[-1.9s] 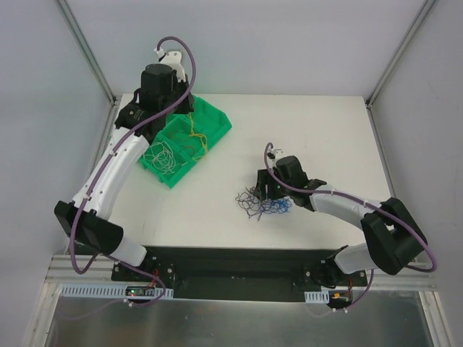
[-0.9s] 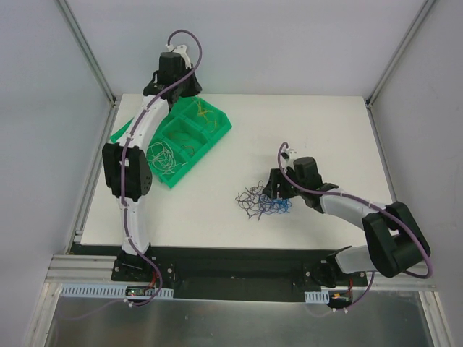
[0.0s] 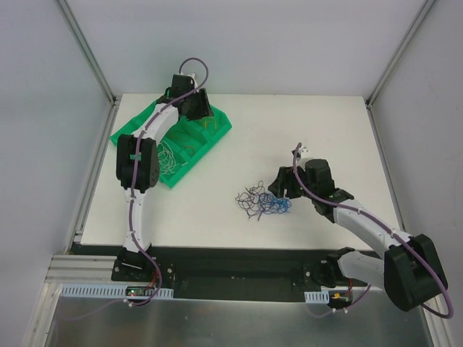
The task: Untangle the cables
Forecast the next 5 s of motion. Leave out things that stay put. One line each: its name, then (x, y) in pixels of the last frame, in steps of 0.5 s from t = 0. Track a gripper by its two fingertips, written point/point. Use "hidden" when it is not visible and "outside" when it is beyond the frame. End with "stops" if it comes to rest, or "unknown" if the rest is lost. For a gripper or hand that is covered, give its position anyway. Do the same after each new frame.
black cable: (256, 197) (256, 197) (256, 197) (256, 197) (256, 197) (256, 197) (255, 195) (242, 172) (229, 147) stops
blue cable: (276, 205) (276, 205) (276, 205) (276, 205) (276, 205) (276, 205) (274, 205) (292, 201) (310, 197) (304, 196) (298, 197)
blue cable: (280, 205) (280, 205) (280, 205) (280, 205) (280, 205) (280, 205) (277, 206) (293, 202) (311, 199) (306, 198) (299, 199)
dark purple cable: (258, 205) (258, 205) (258, 205) (258, 205) (258, 205) (258, 205) (254, 204) (262, 199) (271, 193) stops
robot's left gripper: (203, 116)/(213, 114) (199, 111)/(215, 107) (252, 192)/(259, 194) (260, 193)/(272, 197) (260, 201)/(272, 195) (269, 201)/(270, 200) (271, 192)/(271, 192) (235, 132)/(235, 132) (177, 84)/(178, 85) (195, 96)/(195, 96) (194, 95)/(194, 95)
robot's right gripper: (269, 187)/(283, 185) (274, 196)/(289, 195) (270, 205)/(280, 205) (272, 202)/(281, 201) (275, 202)/(286, 201) (275, 204)/(285, 203) (268, 203)/(279, 204) (292, 196)/(298, 198) (314, 191)/(324, 194) (301, 189)/(320, 193) (269, 192)/(287, 184)

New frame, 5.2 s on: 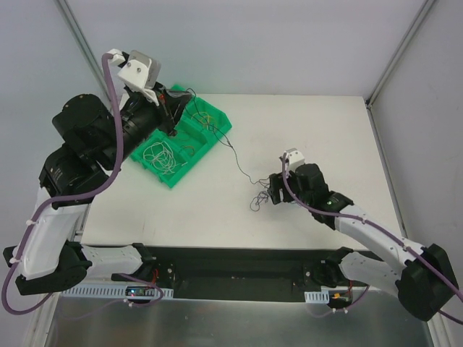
black cable: (229, 144) (226, 140) (235, 140) (242, 141) (238, 140) (241, 145) (240, 149) (234, 155) (221, 182) (227, 200) (235, 204)
blue cable: (295, 198) (295, 197) (303, 174) (305, 156) (292, 163) (307, 163) (297, 189) (296, 197) stops
blue cable: (296, 200) (295, 199) (303, 176) (304, 159) (292, 166) (306, 166) (297, 192) (297, 199) stops
dark purple cable: (268, 194) (268, 192) (268, 191) (268, 191) (268, 191) (275, 192) (278, 197) stops
robot's left gripper: (191, 93)/(191, 93) (177, 91)/(178, 91) (177, 103)/(177, 103) (182, 106)/(183, 106) (180, 107)/(181, 107) (180, 108)/(181, 109) (182, 110)/(182, 110) (184, 112)/(184, 112) (195, 157)/(196, 157) (221, 181)/(221, 181) (237, 194)/(237, 195)
robot's right gripper: (269, 190)/(286, 183) (281, 188)/(292, 185) (308, 154)/(308, 154) (317, 168)/(317, 168) (317, 152)/(317, 152) (319, 147)/(319, 147) (315, 171)/(315, 171) (312, 161)/(312, 161) (244, 181)/(244, 181) (234, 191)/(239, 190) (273, 180)/(280, 179)

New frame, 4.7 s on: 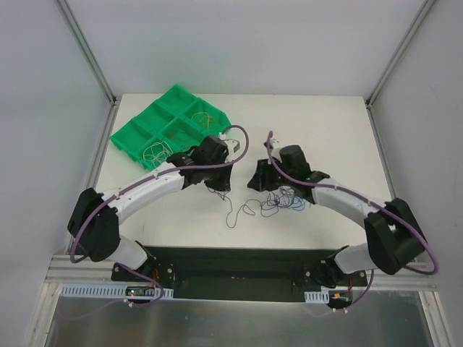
black cable: (232, 204) (237, 204) (241, 201) (240, 198) (245, 195) (241, 185) (200, 154) (156, 104) (137, 112) (137, 130) (138, 134)
robot's left gripper: (230, 189)/(230, 189) (243, 203)/(244, 204) (238, 197)/(256, 211) (244, 188)/(257, 206) (246, 192)/(251, 198) (235, 192)/(236, 192) (210, 140)/(210, 140) (151, 92)/(151, 92) (131, 106)/(132, 106) (128, 125)/(128, 125) (137, 138)/(141, 135)
robot's right gripper: (248, 185)/(255, 183) (278, 174)/(285, 174) (285, 170)/(294, 170) (290, 174)/(298, 174) (290, 173)/(298, 173) (290, 173)/(298, 174) (286, 181)/(294, 182) (284, 175)/(292, 175) (283, 174)/(290, 175) (285, 175)/(293, 176) (286, 180)/(295, 180)

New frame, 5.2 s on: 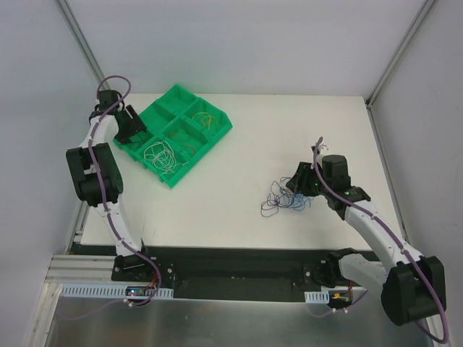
blue cable: (296, 198) (294, 198) (280, 200) (280, 200) (281, 200) (281, 200) (282, 181) (274, 171) (262, 154) (220, 114) (213, 122)
blue cable: (297, 200) (296, 201) (284, 206) (285, 207) (285, 207) (286, 207) (279, 197) (253, 214) (244, 217) (263, 203) (271, 197)
dark purple cable: (278, 200) (278, 200) (265, 200) (265, 200) (265, 200) (265, 200) (265, 200) (265, 221) (266, 230) stops
robot's left gripper: (132, 140)/(146, 131) (179, 142)/(198, 138) (243, 187)/(256, 191) (254, 180)/(267, 186) (272, 184)/(281, 190) (276, 200)/(276, 200) (283, 169)/(283, 169) (274, 142)/(274, 142) (266, 128)/(267, 128) (221, 92)/(222, 92) (210, 101)/(210, 102)
robot's right gripper: (287, 184)/(297, 185) (292, 196)/(303, 198) (278, 196)/(279, 196) (292, 178)/(294, 178) (299, 187)/(304, 188) (298, 188)/(303, 189) (305, 187)/(310, 188) (281, 186)/(296, 185) (253, 210)/(265, 202) (280, 202)/(282, 202) (293, 191)/(300, 192)

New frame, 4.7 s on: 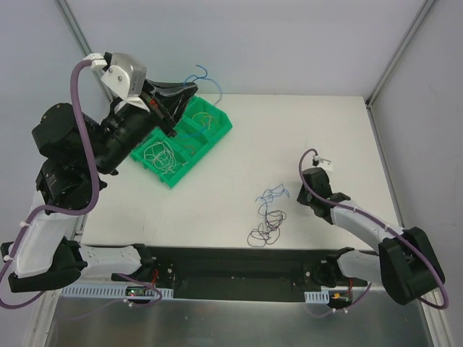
blue cable: (203, 98) (220, 138) (213, 165) (231, 178) (234, 184) (236, 185) (238, 181) hidden hidden (161, 124) (161, 124)
robot's left gripper: (199, 84)/(199, 84) (216, 127)/(216, 127) (216, 152)/(216, 153) (224, 166)/(224, 166) (223, 176)/(238, 182) (224, 178)/(241, 185) (230, 178)/(230, 178) (199, 124)/(199, 124) (156, 107)/(156, 107) (152, 118)/(165, 111) (177, 124)/(194, 118)
robot's right gripper: (301, 195)/(302, 195) (291, 188)/(300, 189) (292, 190)/(301, 190) (292, 191)/(302, 191) (293, 194)/(302, 194) (293, 194)/(303, 195) (294, 194)/(303, 195) (293, 194)/(302, 194) (294, 194)/(304, 195) (294, 195)/(303, 196) (283, 200)/(294, 201)

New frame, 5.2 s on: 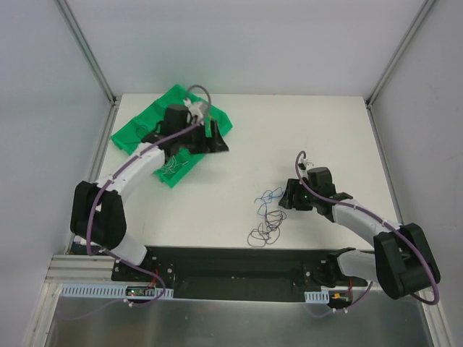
blue cable: (268, 198) (255, 199) (244, 200) (246, 200) (247, 199) (233, 176) (190, 124) (162, 101) (163, 115) hidden hidden
robot's left gripper: (210, 149)/(227, 148) (244, 194)/(256, 198) (204, 181)/(225, 183) (229, 189)/(248, 192) (248, 197)/(257, 199) (240, 176)/(240, 176) (188, 103)/(189, 103) (161, 96)/(161, 95) (158, 108)/(166, 99) (183, 122)/(195, 113) (180, 122)/(192, 113)
robot's right gripper: (279, 203)/(291, 204) (265, 196)/(272, 195) (241, 198)/(245, 197) (259, 210)/(271, 206) (264, 219)/(275, 215) (268, 207)/(280, 204) (281, 198)/(293, 197) (283, 200)/(295, 199) (281, 202)/(293, 201) (278, 205)/(289, 206) (276, 206)/(286, 207)

